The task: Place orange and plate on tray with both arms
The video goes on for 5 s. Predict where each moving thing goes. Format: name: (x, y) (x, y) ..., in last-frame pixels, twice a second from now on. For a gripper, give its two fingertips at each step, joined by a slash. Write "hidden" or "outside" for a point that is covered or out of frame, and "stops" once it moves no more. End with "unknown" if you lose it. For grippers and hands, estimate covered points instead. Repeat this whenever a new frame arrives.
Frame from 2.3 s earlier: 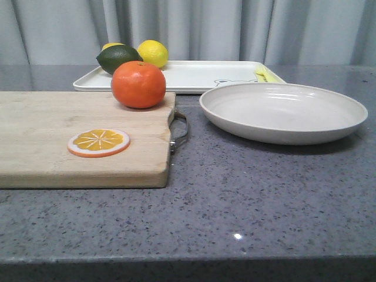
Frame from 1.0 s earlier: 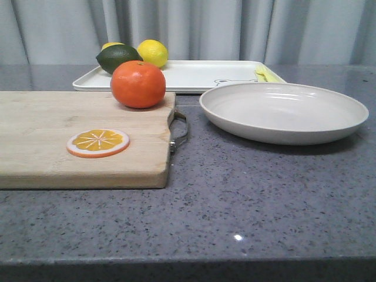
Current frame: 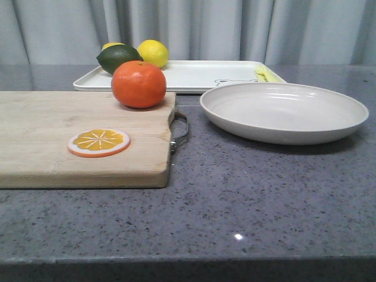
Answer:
whole orange: (139, 85) (139, 85) (139, 85) (139, 85) (139, 85) (139, 85) (139, 85) (143, 83) (156, 68) (196, 63) (277, 70)
robot's left gripper: outside outside outside outside (84, 9)/(104, 11) (134, 56)/(156, 63) (135, 74)/(157, 82) (139, 78)/(160, 84) (144, 78)/(163, 83) (187, 22)/(207, 24) (270, 55)/(296, 61)

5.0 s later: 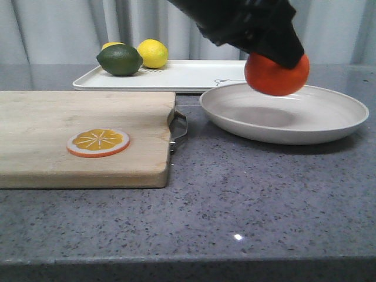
whole orange: (277, 70) (278, 86) (280, 102) (280, 102) (280, 102) (280, 102) (280, 102) (280, 102) (280, 102) (279, 102) (274, 97)
round white plate: (284, 113) (284, 113) (284, 113) (284, 113) (284, 113) (284, 113) (284, 113) (284, 113) (284, 113) (284, 113) (278, 108)
robot's left gripper: (270, 55)/(296, 61) (272, 83)/(298, 91) (271, 75)/(306, 84) outside outside outside outside stops
robot's right gripper: outside outside outside outside outside outside outside (362, 64)/outside (334, 97)/(367, 106) (331, 114)/(359, 121) (338, 111)/(341, 112)

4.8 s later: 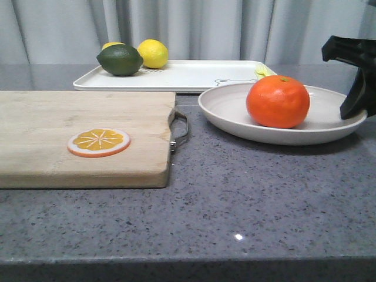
whole orange: (278, 102) (267, 89) (244, 11) (215, 15) (199, 45) (200, 58) (201, 62) (200, 64) stops
round white plate: (283, 113) (272, 100) (246, 25) (215, 26) (198, 53) (200, 66) (201, 69) (201, 70) stops
robot's right gripper: (339, 116)/(348, 119) (333, 99)/(336, 100) (301, 4)/(303, 5) (259, 22)/(261, 24) (239, 58)/(241, 59) (242, 69)/(244, 70) (242, 72)/(244, 73) (236, 65)/(249, 71) outside outside outside

